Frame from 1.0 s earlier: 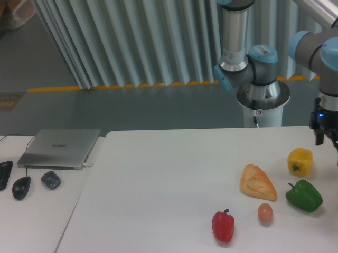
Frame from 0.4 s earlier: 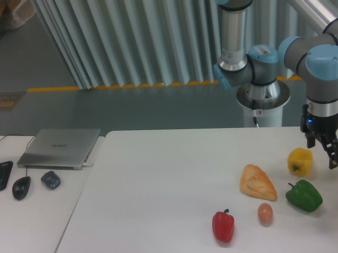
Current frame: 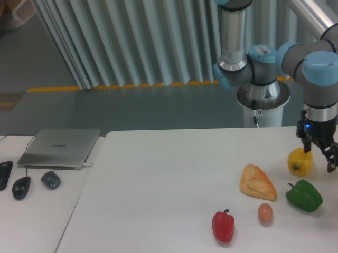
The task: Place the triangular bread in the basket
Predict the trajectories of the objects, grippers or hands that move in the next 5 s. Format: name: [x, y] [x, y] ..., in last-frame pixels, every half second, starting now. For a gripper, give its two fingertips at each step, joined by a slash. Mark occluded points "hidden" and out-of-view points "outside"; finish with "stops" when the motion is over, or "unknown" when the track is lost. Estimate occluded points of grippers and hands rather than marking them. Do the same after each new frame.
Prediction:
triangular bread: [257, 183] [257, 183] [257, 183] [257, 183] [257, 183] [258, 183] [258, 183] [260, 177] [275, 167] hidden hidden
gripper: [333, 169]/[310, 151] [321, 176]/[292, 163] [271, 188]/[249, 173] [261, 192]/[243, 174] [269, 188]/[254, 170] [269, 191]/[253, 172] [265, 182]/[262, 179] [265, 176]/[263, 174] [279, 165]/[276, 163] [320, 157]/[317, 155] outside

